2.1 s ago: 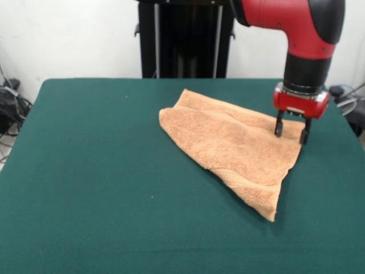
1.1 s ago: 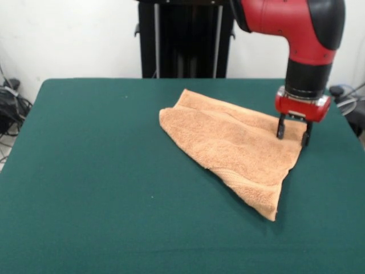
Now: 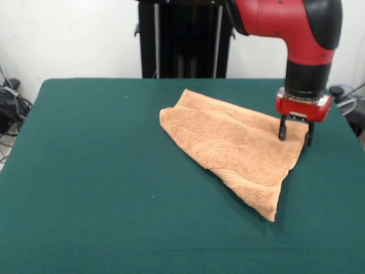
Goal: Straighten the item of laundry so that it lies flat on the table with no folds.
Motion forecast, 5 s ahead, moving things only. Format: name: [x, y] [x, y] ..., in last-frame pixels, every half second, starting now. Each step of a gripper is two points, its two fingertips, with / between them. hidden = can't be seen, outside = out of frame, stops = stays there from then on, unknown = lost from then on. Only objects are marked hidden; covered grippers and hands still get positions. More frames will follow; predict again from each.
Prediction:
orange towel: [240, 144] [240, 144] [240, 144] [240, 144] [241, 144] [241, 145] [241, 145] [238, 147] [229, 145] [216, 141] [206, 137]
gripper: [306, 145]/[287, 140] [306, 145]/[288, 140] [307, 145]/[288, 140] [308, 146]/[289, 142] [308, 148]/[289, 142] [294, 145]/[292, 145] [294, 145]/[294, 145] [292, 141]/[292, 141] [271, 120]/[271, 120] [227, 105]/[227, 105] [190, 102]/[190, 102]

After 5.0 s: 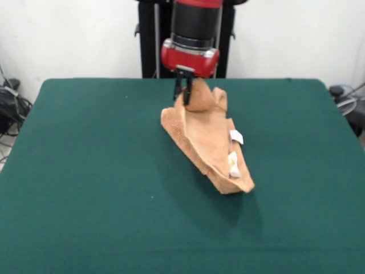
orange towel: [205, 137] [199, 135] [195, 137] [200, 151] [192, 162] [184, 171] [181, 175] [168, 182] [165, 188] [162, 197] [160, 201]
gripper: [184, 102]/[184, 102] [160, 101]/[160, 101] [150, 108]/[150, 108] [156, 135]/[156, 135] [164, 173]/[164, 173] [157, 197]/[157, 197] [140, 198]/[140, 198] [109, 189]/[109, 189] [98, 176]/[98, 176] [129, 182]/[110, 184] [125, 186]/[98, 187]

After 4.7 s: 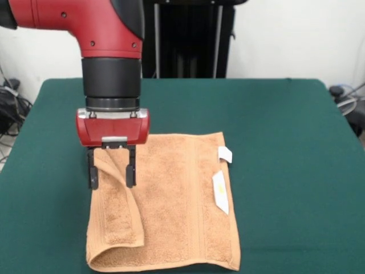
gripper: [129, 185]/[102, 187] [120, 184]/[93, 185] [116, 182]/[88, 182] [120, 181]/[93, 182] [139, 183]/[113, 185] [162, 189]/[138, 192] [167, 194]/[144, 197] [146, 193]/[121, 195] [96, 205]/[69, 205] [88, 232]/[62, 232] [87, 237]/[61, 235]

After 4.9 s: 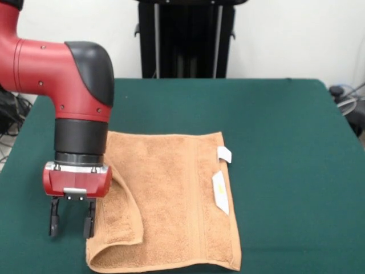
orange towel: [160, 201] [160, 201] [160, 201] [160, 201] [162, 201] [164, 201] [166, 202] [166, 203] [167, 203] [169, 202] [173, 200]
gripper: [87, 236]/[61, 236] [87, 236]/[61, 235] [87, 233]/[62, 231] [88, 228]/[62, 226] [109, 224]/[84, 222] [123, 225]/[99, 223] [130, 236]/[106, 233] [131, 239]/[106, 235] [132, 237]/[107, 233] [144, 233]/[120, 229] [162, 226]/[137, 223]

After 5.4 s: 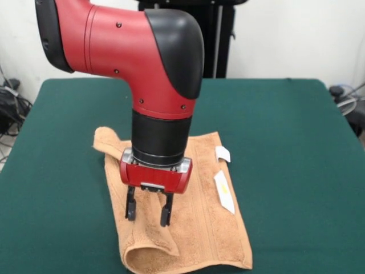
gripper: [162, 224]/[137, 220] [143, 224]/[143, 224] [141, 225]/[141, 225] [155, 228]/[132, 224] [157, 231]/[130, 227] [163, 235]/[136, 230] [165, 236]/[139, 232] [177, 238]/[150, 233] [193, 239]/[166, 235] [193, 237]/[166, 233] [177, 234]/[151, 229]

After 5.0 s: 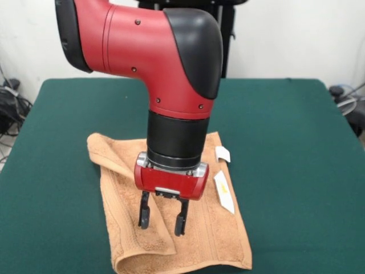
gripper: [177, 234]/[151, 229] [178, 236]/[153, 232] [180, 241]/[156, 237] [180, 244]/[156, 240] [168, 242]/[168, 242] [168, 242]/[168, 242] [168, 238]/[168, 238] [161, 234]/[161, 234] [138, 228]/[138, 228] [117, 226]/[117, 226] [111, 228]/[87, 220]

